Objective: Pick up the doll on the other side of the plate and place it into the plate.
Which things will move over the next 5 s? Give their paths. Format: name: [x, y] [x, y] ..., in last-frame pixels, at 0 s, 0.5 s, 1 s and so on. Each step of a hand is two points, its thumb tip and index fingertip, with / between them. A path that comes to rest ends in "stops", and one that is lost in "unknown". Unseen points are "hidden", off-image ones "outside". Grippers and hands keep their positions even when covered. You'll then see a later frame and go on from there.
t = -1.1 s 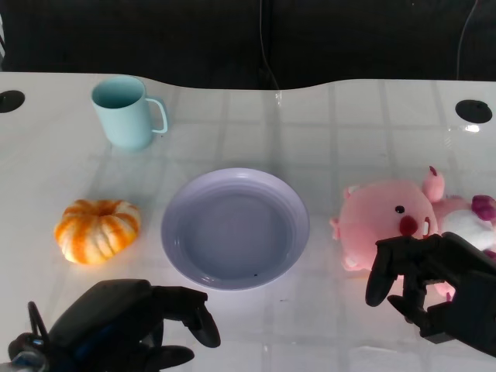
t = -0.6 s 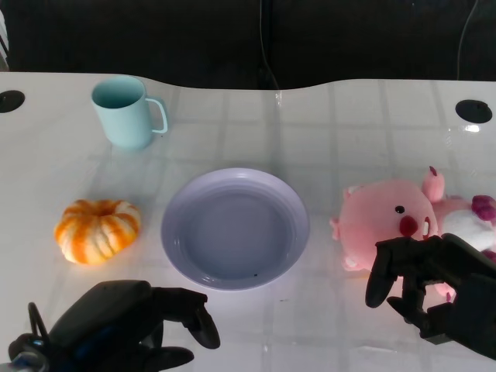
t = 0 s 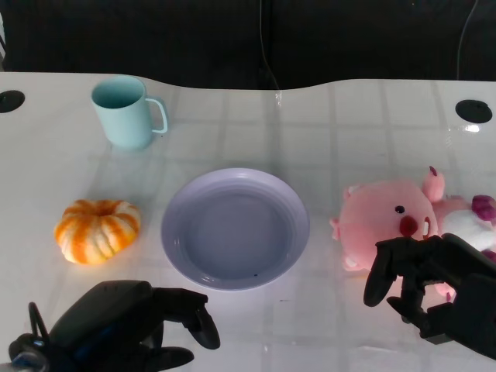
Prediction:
pink plush doll: [413, 229] [413, 229] [413, 229] [412, 227] [408, 214] [397, 204] [384, 195] [334, 189] [274, 199] [224, 219] [229, 222]
left robot hand: [191, 356]/[215, 346] [183, 360]/[206, 350] [184, 364]/[207, 355] [186, 369]/[211, 360] [189, 370]/[214, 367] [192, 370]/[218, 370] [193, 370]/[220, 370] [200, 370]/[227, 370] [208, 370]/[234, 370] [213, 370]/[240, 370] [215, 370]/[242, 370]
right robot hand: [388, 298]/[370, 304] [408, 257]/[385, 215] [424, 250]/[417, 196] [434, 248]/[444, 194] [421, 233]/[436, 191] [411, 229]/[424, 184] [402, 229]/[414, 180] [360, 221]/[366, 169] [307, 220]/[302, 167] [262, 225]/[245, 173] [271, 222]/[253, 160]

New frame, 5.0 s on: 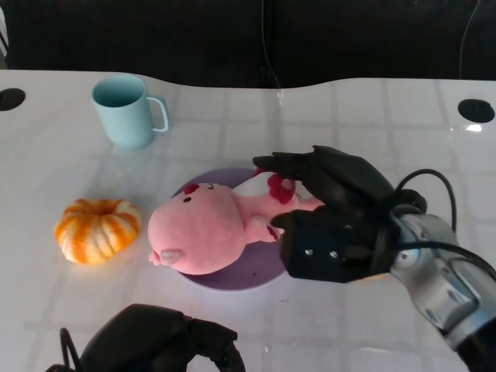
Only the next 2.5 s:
left robot hand: [215, 370]/[242, 370] [221, 370]/[248, 370] [211, 370]/[238, 370] [197, 370]/[223, 370] stops
right robot hand: [271, 222]/[253, 160] [334, 247]/[308, 197] [389, 297]/[360, 284] [405, 315]/[384, 328] [409, 317]/[397, 331] [412, 320]/[401, 332]

